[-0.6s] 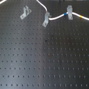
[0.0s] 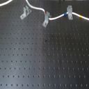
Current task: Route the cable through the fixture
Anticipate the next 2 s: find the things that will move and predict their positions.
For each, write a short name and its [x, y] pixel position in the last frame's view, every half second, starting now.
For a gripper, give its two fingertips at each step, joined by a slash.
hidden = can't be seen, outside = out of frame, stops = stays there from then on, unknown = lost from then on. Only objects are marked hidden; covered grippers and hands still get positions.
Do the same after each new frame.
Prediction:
robot gripper: outside [22, 1]/[24, 1] [23, 2]/[25, 1] [24, 3]/[25, 2] [24, 3]/[26, 2]

